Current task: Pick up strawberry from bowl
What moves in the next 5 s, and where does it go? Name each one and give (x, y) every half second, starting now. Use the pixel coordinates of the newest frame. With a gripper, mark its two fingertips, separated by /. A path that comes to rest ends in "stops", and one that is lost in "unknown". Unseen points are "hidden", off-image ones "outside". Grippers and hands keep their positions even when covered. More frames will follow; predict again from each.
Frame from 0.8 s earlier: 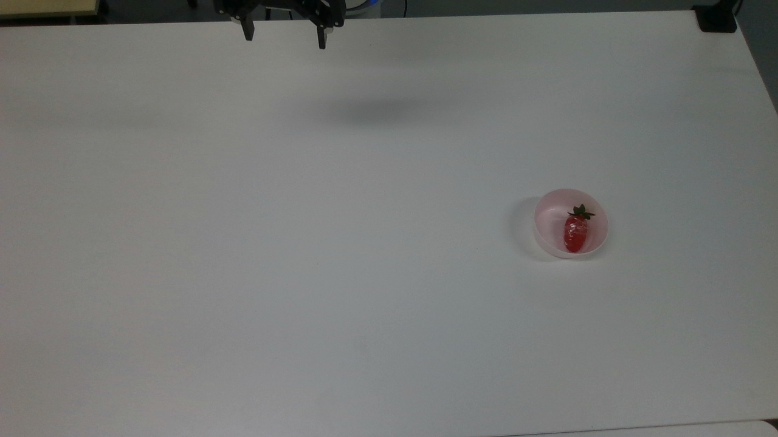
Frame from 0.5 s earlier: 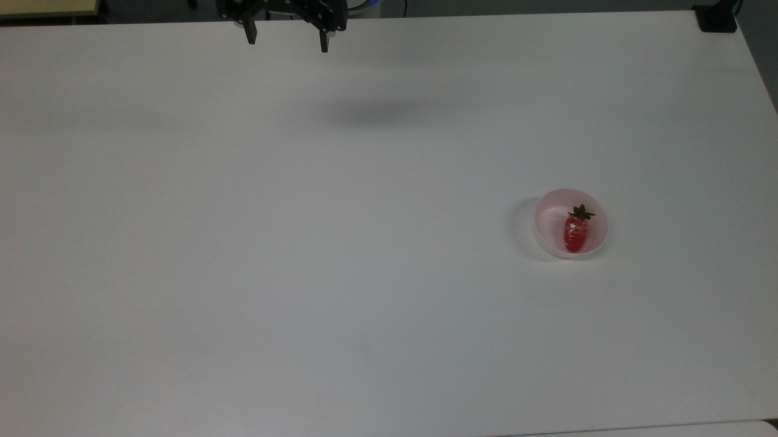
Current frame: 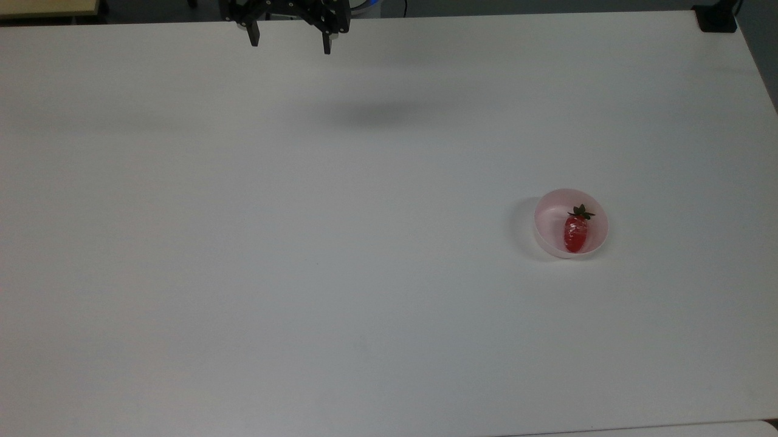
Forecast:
red strawberry: (577, 229) (577, 229) (577, 229) (577, 229) (577, 229) (575, 225) (572, 225) (578, 222) (524, 217) (419, 227) (382, 234)
gripper: (259, 50)/(325, 56) (343, 110)/(406, 112) (506, 191)/(564, 193) (550, 225)/(600, 226) (553, 229)/(594, 230) (552, 227)/(589, 226) (555, 223)/(588, 222) (561, 227)/(584, 226) (527, 206)/(551, 205) (382, 232)/(405, 233) (363, 233)/(397, 235)

